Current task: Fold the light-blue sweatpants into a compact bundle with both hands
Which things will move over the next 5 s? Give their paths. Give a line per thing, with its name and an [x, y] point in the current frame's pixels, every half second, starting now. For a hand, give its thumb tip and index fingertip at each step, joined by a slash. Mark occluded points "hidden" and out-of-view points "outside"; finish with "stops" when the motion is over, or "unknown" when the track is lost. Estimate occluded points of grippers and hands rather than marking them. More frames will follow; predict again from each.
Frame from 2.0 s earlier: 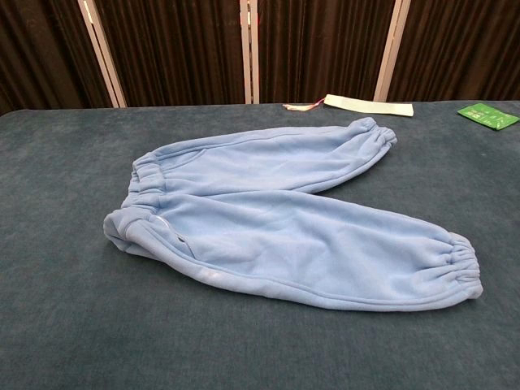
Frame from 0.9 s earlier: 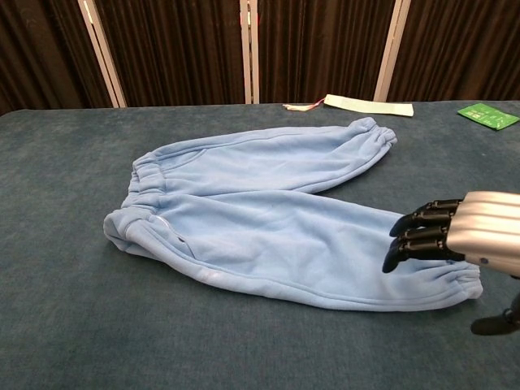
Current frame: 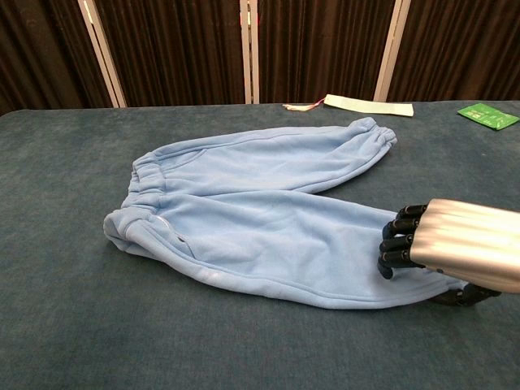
light-blue sweatpants: [286, 217] [284, 214] [284, 212] [283, 212] [281, 211] [269, 211] [241, 245] [230, 269] [226, 263] [219, 241] [205, 217]
left robot hand: outside outside [47, 231]/[97, 181] [109, 236]/[139, 208] [120, 235]/[133, 225] [86, 238]/[101, 228] [17, 273]/[31, 262] [5, 316]/[9, 302] [0, 282]/[12, 274] [34, 230]/[51, 218] [48, 225]/[48, 210]
right robot hand: [429, 299]/[388, 277] [409, 275]/[399, 262] [404, 258]/[396, 247] [403, 260]/[394, 248] [410, 263]/[401, 251] [426, 271]/[418, 257] [446, 320]/[429, 300] [454, 349]/[436, 327] [417, 278]/[402, 259] [351, 197]/[339, 181] [315, 142]/[305, 129]

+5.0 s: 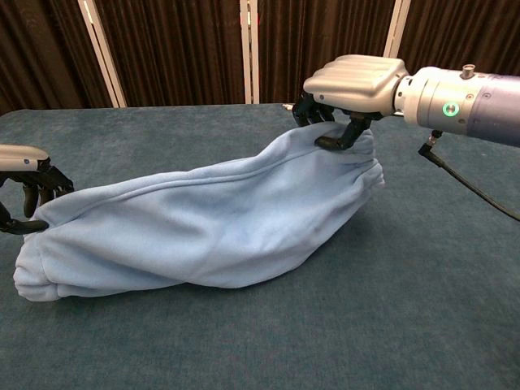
light-blue sweatpants: [205, 217] [200, 213] [193, 211] stops
left robot hand: [48, 225]/[48, 210] [61, 219]/[66, 203] [58, 219]/[65, 203] [48, 215]/[73, 186] [24, 212]/[80, 138] [1, 215]/[80, 147] [4, 257]/[93, 190] [15, 279]/[109, 214] [34, 284]/[128, 215] [37, 275]/[136, 216] [43, 271]/[130, 226]
right robot hand: [315, 142]/[305, 129] [304, 138]/[294, 127] [287, 132]/[279, 121] [300, 136]/[259, 69] [350, 123]/[309, 45] [449, 123]/[403, 31] outside outside outside outside outside

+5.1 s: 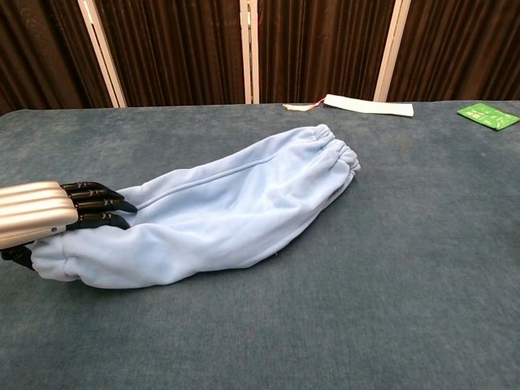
light-blue sweatpants: [194, 214] [187, 213] [148, 219] [95, 253] [85, 264] [121, 228] [149, 214] [154, 206] [155, 204] [155, 204] [164, 214]
left robot hand: [45, 271]/[128, 227] [40, 264]/[116, 231] [0, 268]/[64, 234] outside outside [20, 192]/[81, 156] [122, 180]/[169, 149] [157, 141]/[206, 68] [147, 109]/[189, 21] [123, 166]/[168, 103] [186, 189]/[226, 132]

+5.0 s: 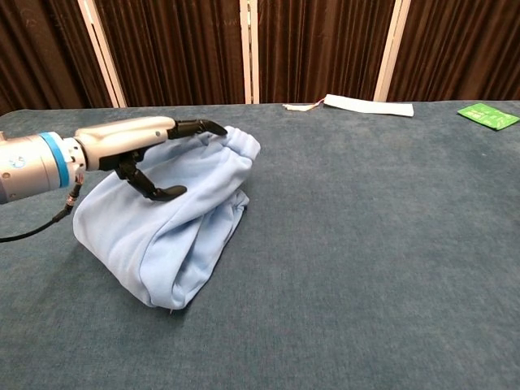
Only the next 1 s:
left robot hand: [186, 189]/[226, 132] [194, 194]/[233, 145] [153, 121]/[188, 50]

